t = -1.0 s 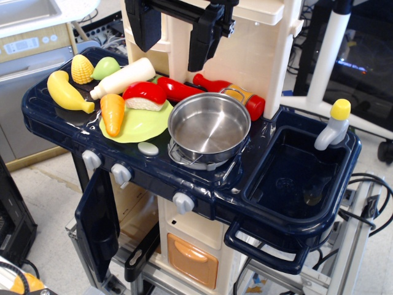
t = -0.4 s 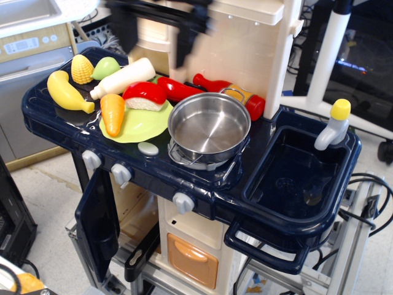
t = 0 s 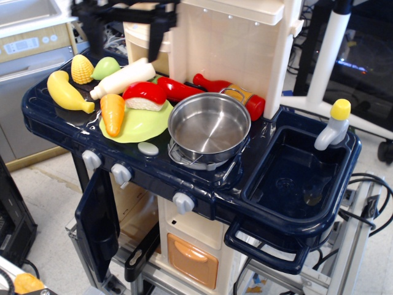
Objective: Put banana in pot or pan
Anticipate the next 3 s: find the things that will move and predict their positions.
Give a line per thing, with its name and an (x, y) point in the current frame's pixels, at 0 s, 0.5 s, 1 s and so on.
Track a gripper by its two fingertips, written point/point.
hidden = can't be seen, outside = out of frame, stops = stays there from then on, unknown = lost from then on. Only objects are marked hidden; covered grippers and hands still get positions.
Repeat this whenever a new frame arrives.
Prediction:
yellow toy banana: (66, 93) (66, 93) (67, 93) (65, 89) (58, 96) (46, 89) (55, 47)
black robot gripper: (98, 58)/(150, 62) (60, 76)/(106, 80) (44, 93)/(86, 96) (41, 91)/(80, 91) (42, 101)/(72, 98) (29, 92)/(61, 92) (39, 49)/(72, 57)

